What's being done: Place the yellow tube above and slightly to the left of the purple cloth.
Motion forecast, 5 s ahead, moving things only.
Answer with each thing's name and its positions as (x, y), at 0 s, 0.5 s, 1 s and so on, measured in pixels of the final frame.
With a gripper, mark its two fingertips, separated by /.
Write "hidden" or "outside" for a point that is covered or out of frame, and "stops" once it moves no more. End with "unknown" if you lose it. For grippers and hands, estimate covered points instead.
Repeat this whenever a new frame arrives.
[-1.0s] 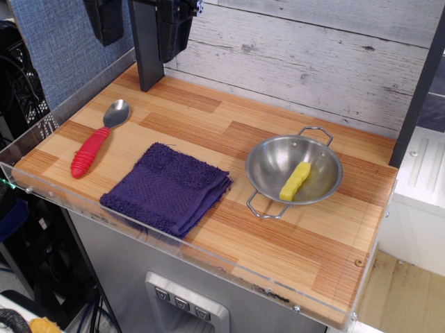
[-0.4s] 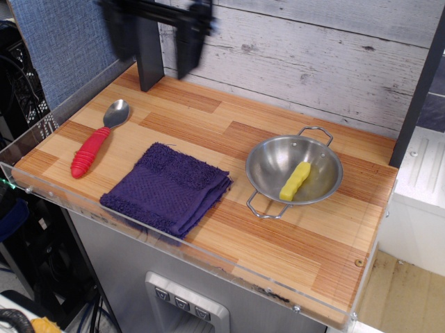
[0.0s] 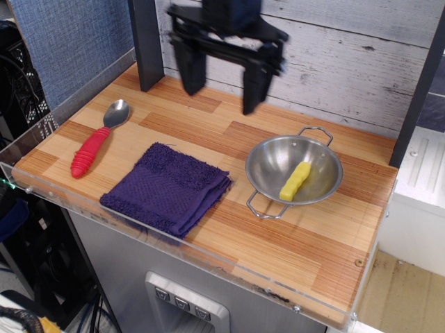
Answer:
yellow crinkled stick: (295, 181) (295, 181) (294, 180) (293, 177) (288, 182) (266, 93) (175, 19) (137, 72) (162, 105) (169, 126) (173, 128)
black robot gripper: (195, 92)/(249, 111) (246, 138)/(294, 159) (269, 155)/(313, 174) (271, 173)/(308, 191) (275, 191)/(292, 198) (256, 92)/(269, 96) (162, 20)/(177, 24) (125, 74)/(138, 77) (149, 109)/(161, 112) (144, 96)/(172, 102) (115, 24)/(162, 29)

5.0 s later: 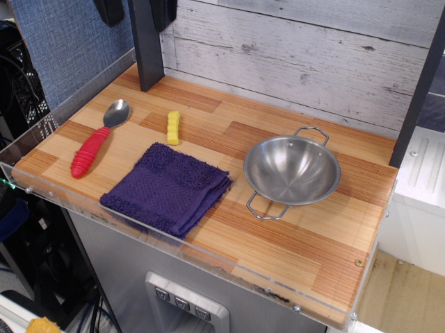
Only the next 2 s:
black robot gripper: (115, 24)/(162, 29) (115, 14)/(163, 23) (115, 3)/(165, 16) stops

